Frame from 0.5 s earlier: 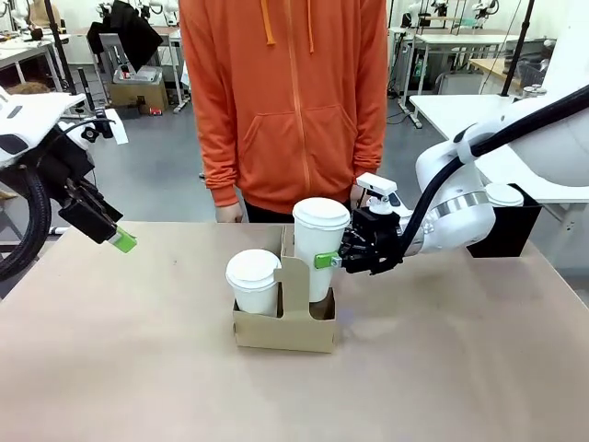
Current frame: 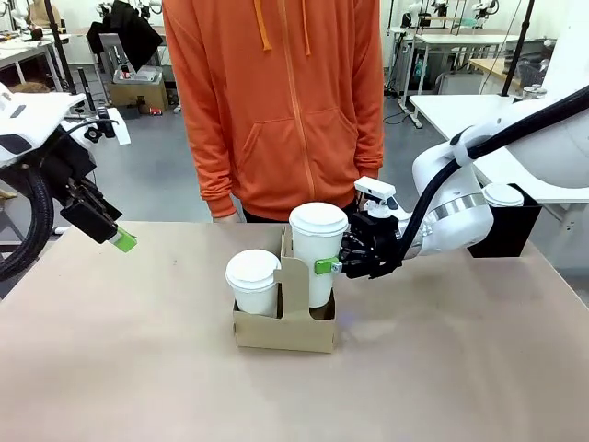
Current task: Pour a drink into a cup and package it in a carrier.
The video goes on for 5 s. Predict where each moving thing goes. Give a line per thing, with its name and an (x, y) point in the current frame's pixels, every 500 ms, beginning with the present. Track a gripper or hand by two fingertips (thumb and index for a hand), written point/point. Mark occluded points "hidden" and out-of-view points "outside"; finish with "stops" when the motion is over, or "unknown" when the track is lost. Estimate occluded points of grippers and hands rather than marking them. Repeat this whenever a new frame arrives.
white lidded paper cup: (318, 254) (318, 267) (318, 279) (320, 287) (320, 292) (319, 295) (319, 295) (319, 295) (319, 295) (319, 295) (336, 259)
white lidded paper cup: (257, 292) (258, 291) (260, 291) (262, 291) (263, 292) (263, 293) (263, 293) (263, 293) (263, 293) (263, 293) (285, 257)
brown cardboard cup carrier: (285, 300) (287, 300) (289, 299) (290, 299) (290, 300) (290, 300) (290, 300) (290, 300) (290, 300) (290, 300) (307, 266)
hand on the left: (238, 231)/(231, 238) (250, 226)/(244, 232) (263, 220)/(256, 226) (269, 217)/(267, 223) (270, 215)/(270, 222) (270, 215)/(270, 222) (270, 215)/(270, 221) (271, 214)/(272, 220) (272, 213)/(274, 219) (274, 211)/(277, 218) (302, 187)/(301, 195)
hand on the right: (356, 205)/(360, 213) (366, 207)/(369, 215) (376, 210)/(379, 217) (381, 213)/(383, 220) (382, 214)/(384, 222) (382, 215)/(383, 222) (381, 215)/(381, 221) (381, 215)/(380, 221) (380, 215)/(380, 222) (380, 215)/(380, 222) outside
robot's right gripper: (292, 248)/(315, 266) (291, 257)/(314, 276) (295, 277)/(319, 295) (297, 287)/(322, 306) (298, 286)/(326, 308) (312, 273)/(339, 298) (370, 252)/(390, 278) (453, 231)/(453, 253) (463, 226)/(459, 243) stops

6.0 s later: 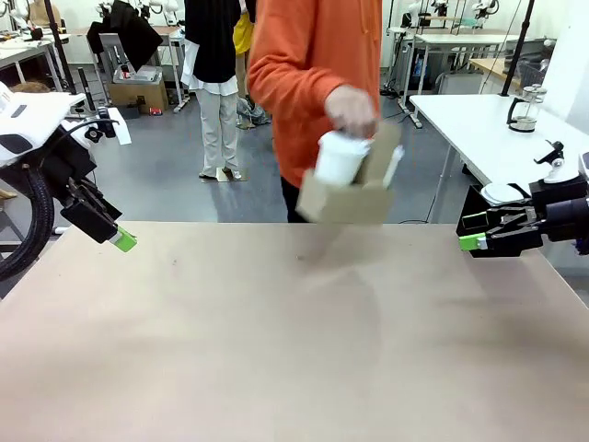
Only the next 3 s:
white lidded paper cup: (378, 170) (477, 110) (556, 107) (554, 108) stops
white lidded paper cup: (338, 168) (464, 114) (522, 107) (527, 109) (533, 111) stops
brown cardboard cup carrier: (351, 180) (464, 125) (539, 110) (541, 112) stops
hand on the left: (372, 128)/(363, 135) (486, 73)/(481, 80) (559, 70)/(560, 76) (558, 80)/(558, 86) (556, 89)/(555, 96) (503, 124)/(503, 131) (397, 183)/(401, 190)

